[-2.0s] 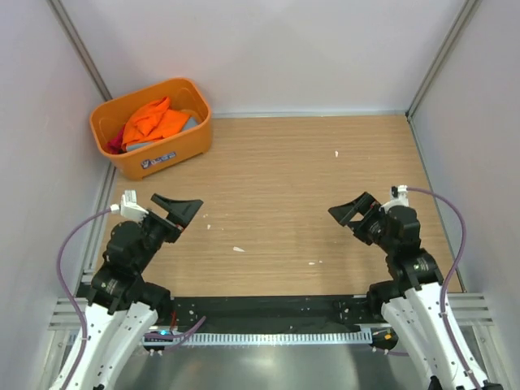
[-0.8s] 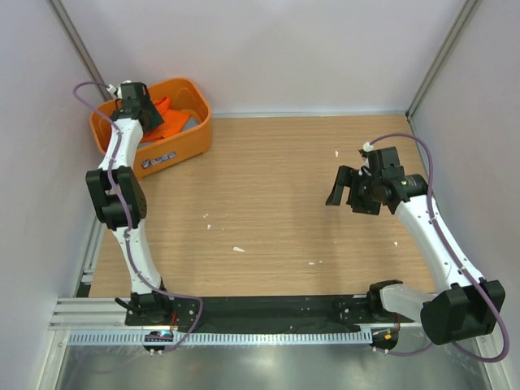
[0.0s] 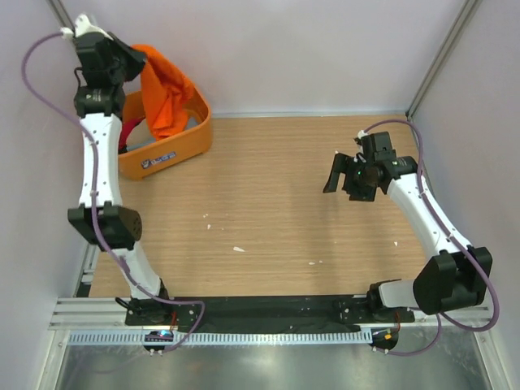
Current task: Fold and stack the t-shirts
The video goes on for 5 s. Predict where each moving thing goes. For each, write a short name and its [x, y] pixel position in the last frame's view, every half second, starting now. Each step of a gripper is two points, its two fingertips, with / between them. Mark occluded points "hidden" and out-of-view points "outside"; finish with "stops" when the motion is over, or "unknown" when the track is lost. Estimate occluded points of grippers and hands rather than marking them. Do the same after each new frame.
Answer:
orange t-shirt: [165, 92] [241, 142] [248, 200] [250, 225] [250, 225] [252, 225] [250, 212] [225, 179] [222, 200] [270, 215] [298, 214]
robot's left gripper: [143, 53]/[143, 53] [194, 65]/[194, 65] [195, 184]/[216, 176] [223, 215]/[236, 211] [230, 211]/[240, 207] [235, 209]/[235, 209] [202, 158]/[202, 158] [95, 132]/[95, 132] [139, 80]/[139, 80] [254, 137]/[267, 140] [211, 199]/[228, 201]
robot's right gripper: [325, 191]/[349, 198] [313, 193]/[336, 198] [293, 211]/[315, 212] [262, 229]/[277, 230] [260, 230]/[267, 231] [268, 229]/[268, 229] [309, 164]/[309, 164] [338, 167]/[338, 167] [326, 183]/[326, 183] [372, 221]/[380, 224] [338, 213]/[361, 217]

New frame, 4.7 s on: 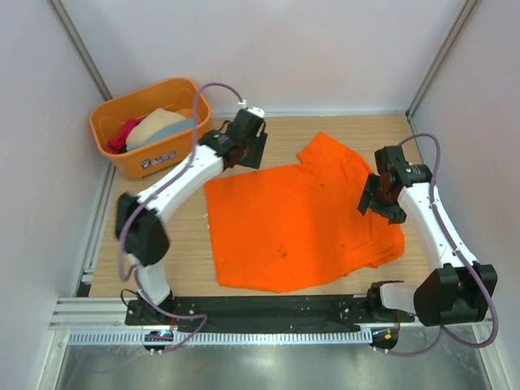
orange t-shirt: [301, 220] [296, 208] [292, 197] [289, 187] [290, 186] [290, 186] [289, 188] [289, 189] [291, 184] stops
robot's left gripper: [235, 156]/[253, 161] [221, 226]/[233, 228] [229, 216]/[240, 217] [205, 186]/[222, 186] [198, 243]/[212, 239] [209, 235]/[222, 229] [216, 228]/[216, 228] [206, 204]/[211, 202] [198, 207]/[211, 203] [210, 212]/[217, 209] [211, 210]/[218, 207]
robot's right gripper: [364, 214]/[388, 222] [328, 214]/[349, 218] [314, 207]/[333, 210] [311, 179]/[332, 183] [347, 228]/[356, 235] [343, 230]/[352, 238] [348, 234]/[348, 234] [355, 203]/[359, 206] [353, 196]/[363, 202] [355, 201]/[363, 205] [356, 207]/[357, 208]

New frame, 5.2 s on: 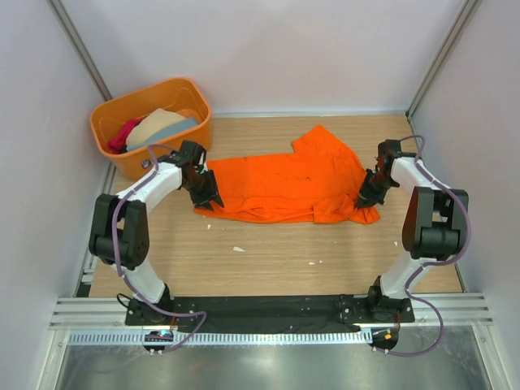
orange t-shirt: [291, 184] [291, 184] [284, 187] [279, 188] [278, 188] [278, 188] [278, 188] [278, 188] [279, 190] [275, 204] [271, 213]
robot's left gripper: [214, 209]/[223, 205] [214, 201]/[222, 198] [210, 210]/[210, 210] [212, 186]/[222, 182] [196, 208]/[208, 204] [215, 197]/[227, 191] [220, 200]/[226, 197] [223, 196]/[223, 196] [203, 209]/[203, 209] [175, 242]/[175, 242] [169, 255]/[169, 255]
robot's right gripper: [356, 207]/[356, 207] [357, 203]/[357, 203] [357, 203]/[357, 203] [357, 199]/[357, 199] [357, 197]/[357, 197] [356, 199]/[356, 199] [356, 199]/[356, 199] [356, 199]/[356, 199] [370, 213]/[370, 213] [367, 243]/[367, 243] [364, 254]/[364, 254]

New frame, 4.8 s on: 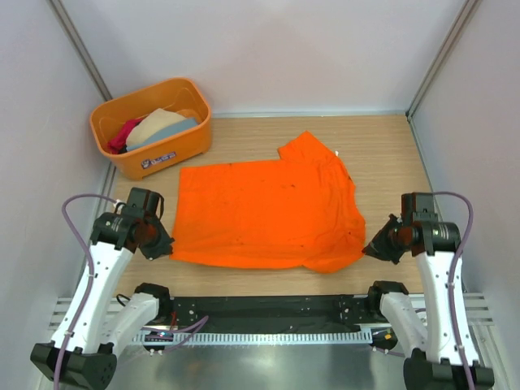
orange t-shirt: [271, 210] [271, 219] [271, 219] [271, 219] [278, 214] [290, 204] [298, 197] stops
robot's left gripper: [170, 251]/[170, 251] [154, 249]/[166, 240] [176, 233]/[187, 226] [191, 202]/[203, 197] [207, 198]/[219, 193] [222, 180]/[238, 175] [201, 213]/[212, 209] [194, 247]/[203, 242] [200, 256]/[206, 252] [206, 258]/[208, 257] [193, 249]/[193, 249]
robot's right gripper: [365, 251]/[365, 251] [363, 243]/[370, 251] [353, 209]/[365, 218] [326, 180]/[334, 183] [341, 177]/[350, 180] [348, 157]/[362, 161] [372, 190]/[385, 198] [365, 250]/[375, 260] [365, 249]/[376, 261] [364, 244]/[374, 256] [362, 244]/[374, 256]

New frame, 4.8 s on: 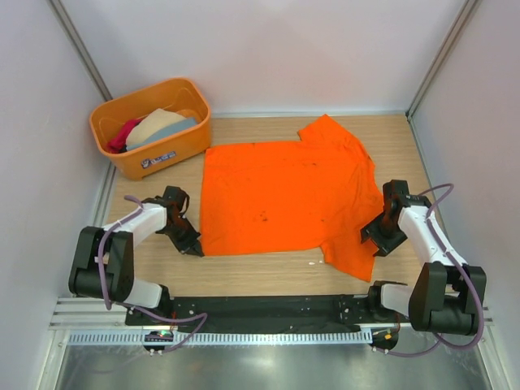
orange t-shirt: [297, 196] [294, 196] [291, 197] [290, 197] [291, 198] [291, 196] [290, 187] [292, 185] stops
robot's left gripper: [202, 254]/[202, 254] [189, 242]/[189, 242] [189, 241]/[189, 241] [189, 240]/[189, 240] [186, 242]/[186, 242] [185, 242]/[185, 242] [193, 209]/[193, 209] [196, 204]/[196, 204] [198, 198]/[198, 198] stops
robot's right gripper: [364, 243]/[374, 255] [361, 248]/[372, 258] [355, 256]/[365, 263] [359, 258]/[359, 258] [367, 254]/[367, 254] [367, 239]/[367, 239] [362, 206]/[362, 206] [362, 203]/[362, 203] stops

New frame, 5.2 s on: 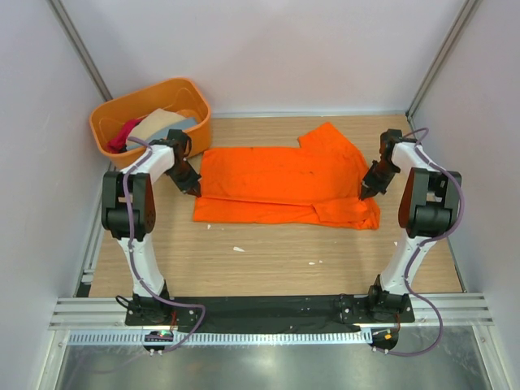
orange t-shirt: [292, 181] [292, 181] [292, 181] [292, 181] [291, 181] [290, 181] [289, 181] [289, 181] [290, 183] [285, 187] [284, 188]
robot's left gripper: [199, 195]/[199, 195] [184, 193]/[196, 184] [213, 211]/[216, 210] [215, 212]/[218, 211] [214, 212]/[217, 210] [211, 213]/[215, 211] [213, 207]/[217, 205] [212, 209]/[216, 207] [210, 216]/[214, 215] [206, 222]/[213, 219] [209, 219]/[219, 216]
robot's right gripper: [362, 199]/[362, 199] [361, 176]/[372, 182] [302, 202]/[305, 203] [297, 209]/[300, 209] [297, 201]/[300, 202] [308, 178]/[320, 180] [363, 209]/[370, 215] [365, 216]/[373, 222] [377, 224]/[377, 224] [382, 220]/[390, 224] [362, 213]/[370, 218]

